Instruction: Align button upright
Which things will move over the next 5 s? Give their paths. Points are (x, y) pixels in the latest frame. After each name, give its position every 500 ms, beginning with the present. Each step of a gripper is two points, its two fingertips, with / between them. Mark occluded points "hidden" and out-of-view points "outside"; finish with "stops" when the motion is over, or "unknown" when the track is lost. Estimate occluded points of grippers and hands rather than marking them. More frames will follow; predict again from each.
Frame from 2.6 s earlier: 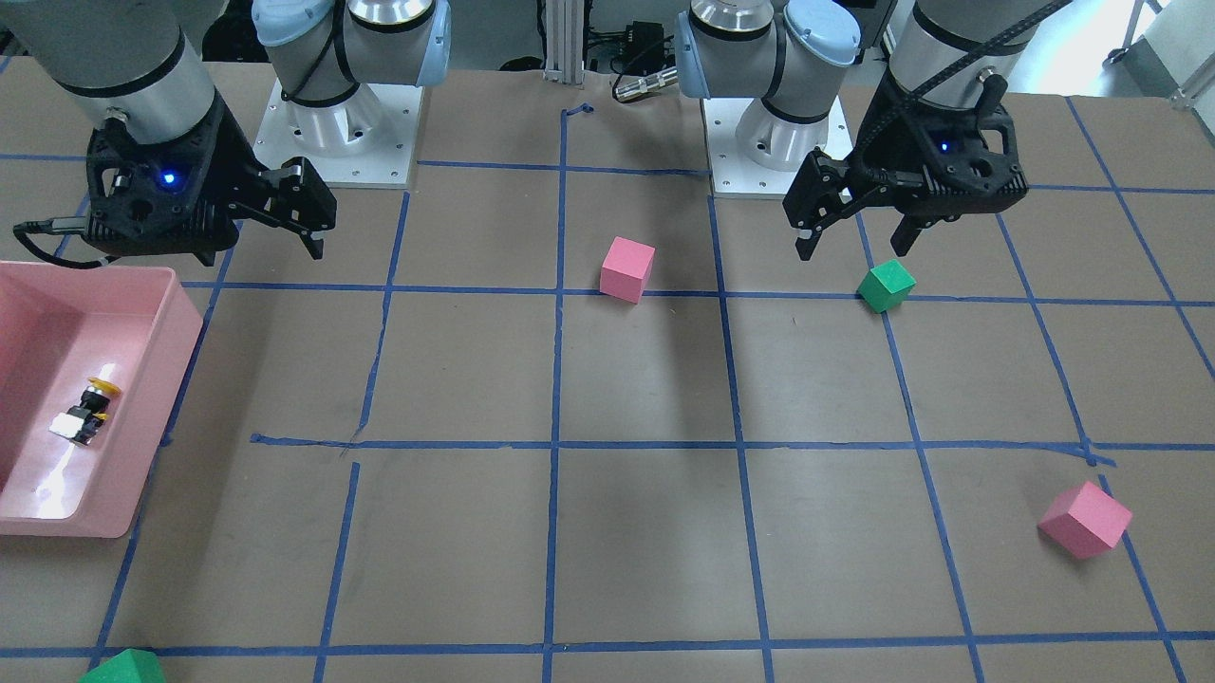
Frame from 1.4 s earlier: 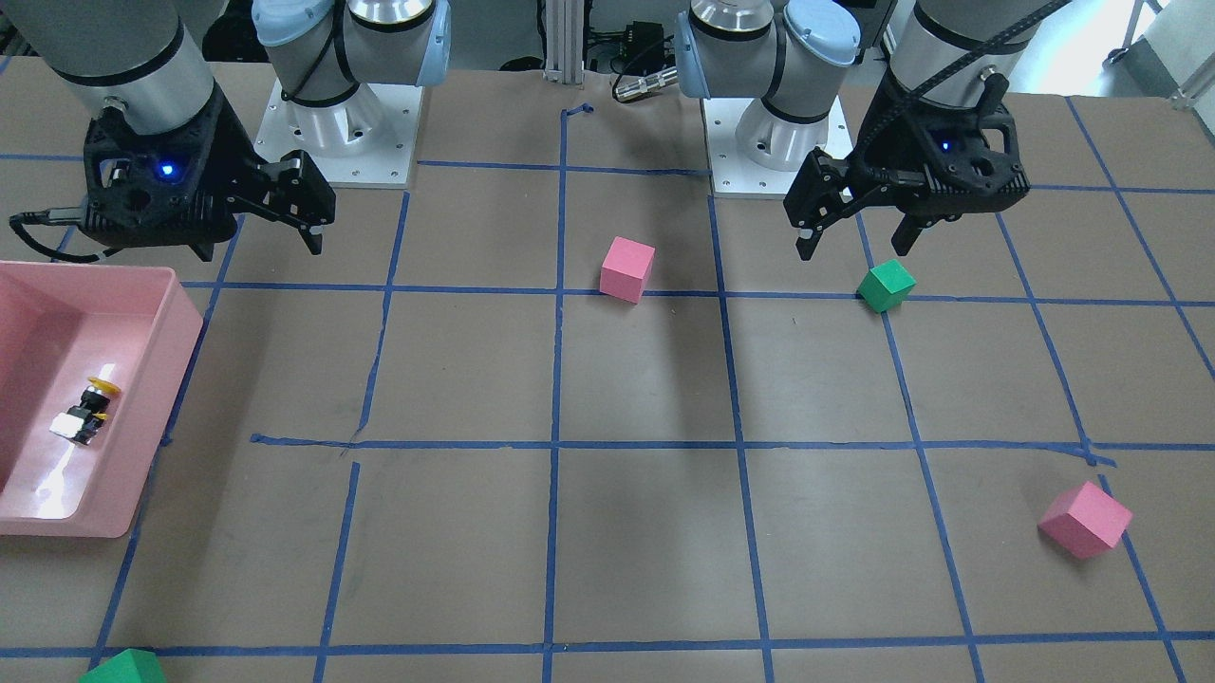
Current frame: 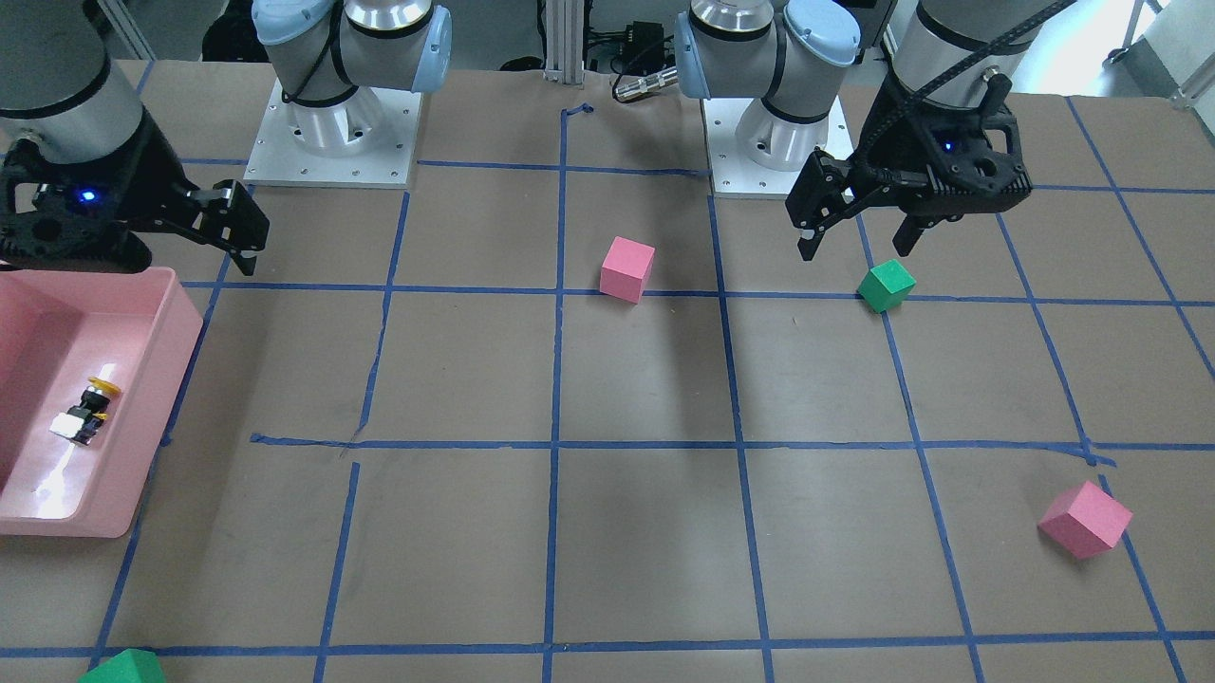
yellow-capped push button: (84, 412) (84, 412) (84, 412) (84, 412) (84, 412) (84, 412) (84, 412) (84, 412) (69, 414) (52, 416) (34, 417)
robot's right gripper: (244, 267)/(144, 263) (133, 312)/(41, 294) (77, 350)/outside (65, 380)/outside (87, 387)/(23, 359) (104, 392)/(45, 362) (117, 401)/(61, 369) (123, 405)/(68, 374) (127, 404)/(77, 377) (112, 399)/(88, 385) (63, 395)/(37, 380)

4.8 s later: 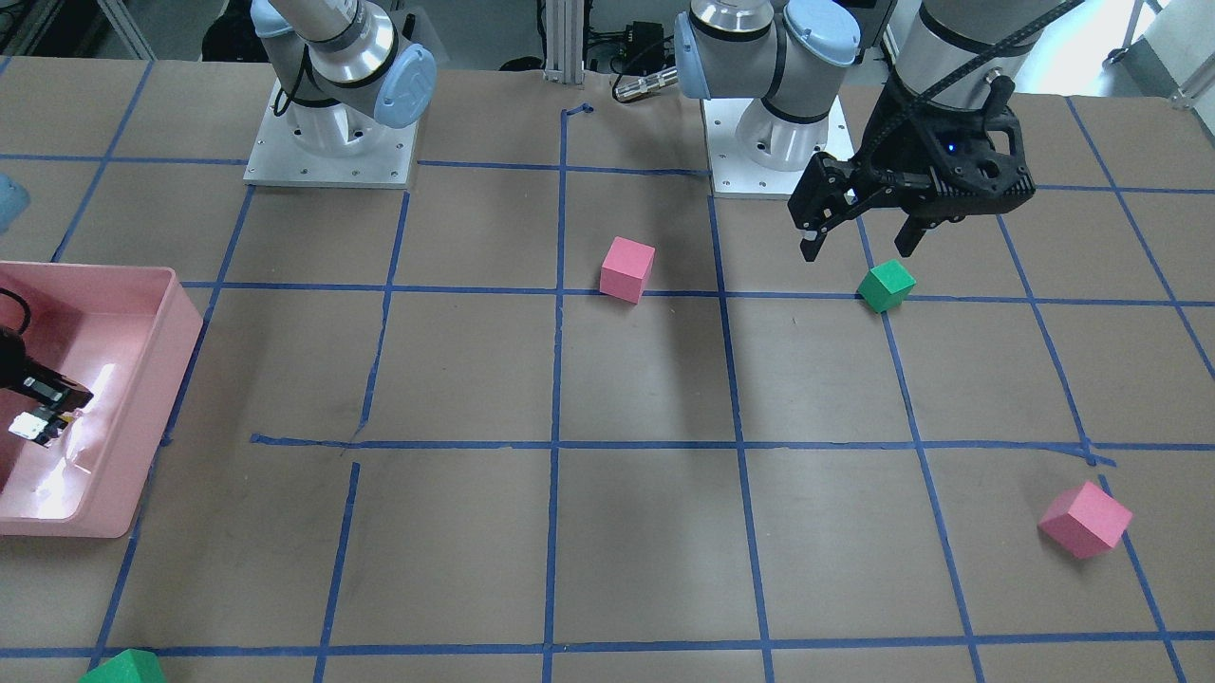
yellow-capped push button: (42, 417) (22, 416) (17, 417) (190, 443) (362, 469) (526, 494) (553, 501) (570, 503) stops
robot's left gripper: (897, 251)/(810, 256) (898, 251)/(811, 256) (897, 252)/(811, 257) (898, 254)/(811, 259) (893, 263)/(807, 266) (882, 275)/(799, 279) (878, 285)/(795, 288) (876, 287)/(795, 291) (876, 299)/(795, 304) (872, 304)/(791, 310) (830, 339)/(749, 344)
robot's right gripper: (83, 399)/(58, 384) (31, 385)/(3, 370) (33, 396)/outside (235, 430)/(195, 429) (438, 447)/(403, 448) (539, 460)/(507, 459) (576, 467)/(545, 463) (581, 474)/(551, 470) (588, 474)/(556, 474) (604, 456)/(532, 460) (510, 417)/(428, 428)

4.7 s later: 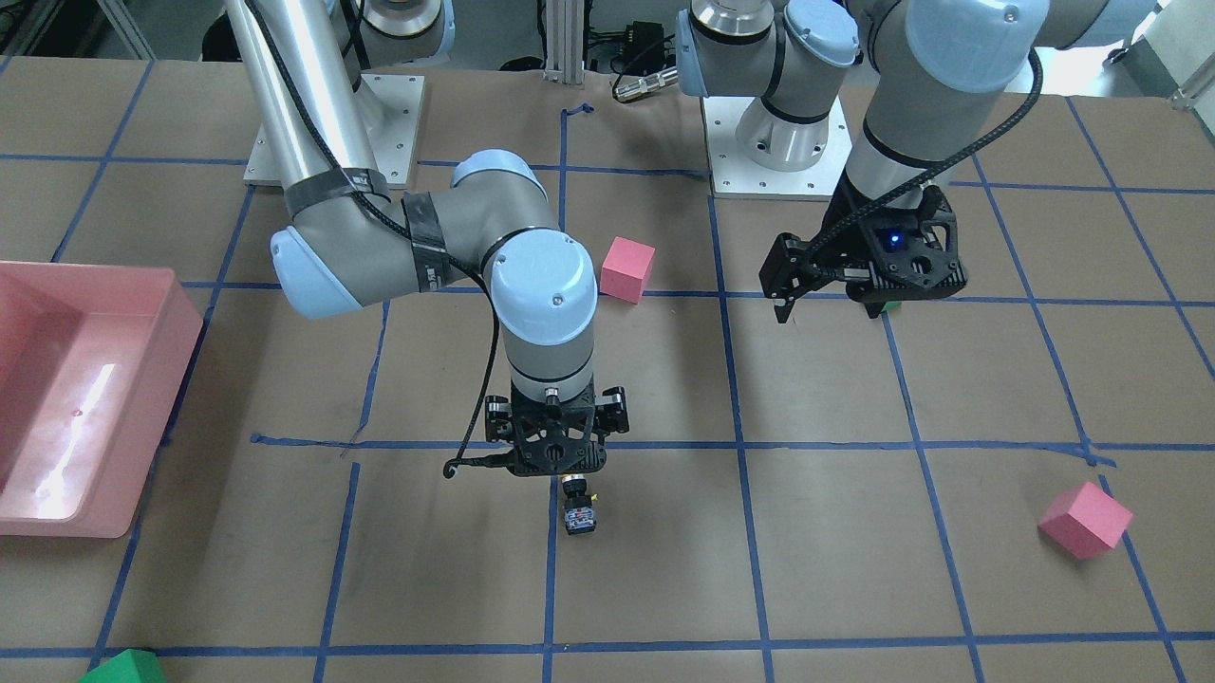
yellow-capped push button: (577, 499) (577, 499) (577, 499) (577, 499) (577, 499) (577, 499) (575, 497) (574, 495) (579, 483) (559, 445) (530, 400)
robot's left gripper: (864, 312)/(782, 317) (806, 352)/(727, 358) (740, 392)/(663, 398) (672, 433)/(600, 440) (626, 460)/(557, 470) (613, 481)/(548, 490) (599, 484)/(547, 491) (585, 485)/(555, 488) (587, 471)/(554, 475) (584, 420)/(553, 428) (529, 378)/(509, 398)
robot's right gripper: (592, 440)/(518, 445) (446, 406)/(358, 416) (378, 293)/(281, 299) (371, 275)/(273, 280) (354, 265)/(254, 269) (335, 263)/(232, 263) (331, 252)/(228, 252) (333, 241)/(231, 239) stops

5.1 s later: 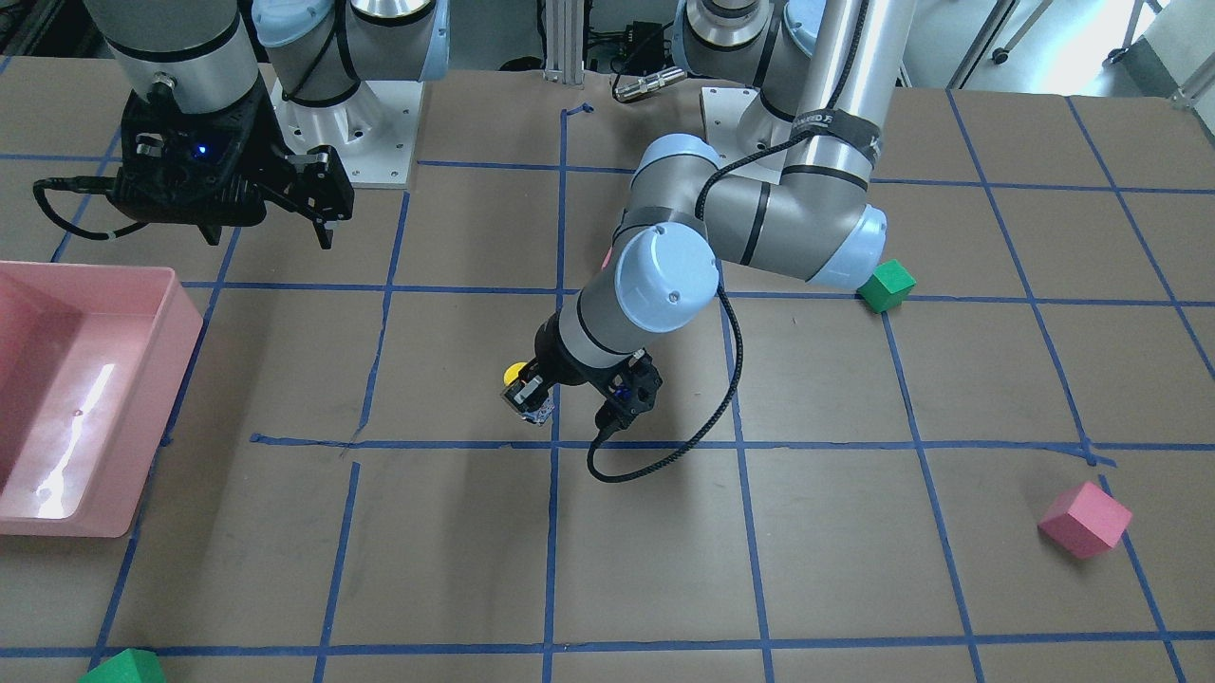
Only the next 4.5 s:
yellow-capped push button: (526, 393) (535, 407) (544, 420) (551, 430) stops
robot's left gripper: (530, 377)/(511, 398) (543, 384)/(530, 410) (544, 402)/(531, 428) (551, 415)/(538, 440) (566, 398)/(538, 452) (630, 396)/(587, 442) (747, 341)/(673, 354) (825, 283)/(733, 288) (837, 253)/(737, 257) (829, 241)/(729, 243)
robot's right gripper: (323, 241)/(221, 237) (322, 241)/(220, 236) (322, 241)/(219, 236) (321, 241)/(219, 236) (322, 241)/(219, 236) (325, 238)/(223, 235) (342, 227)/(242, 234) (358, 216)/(262, 226) stops

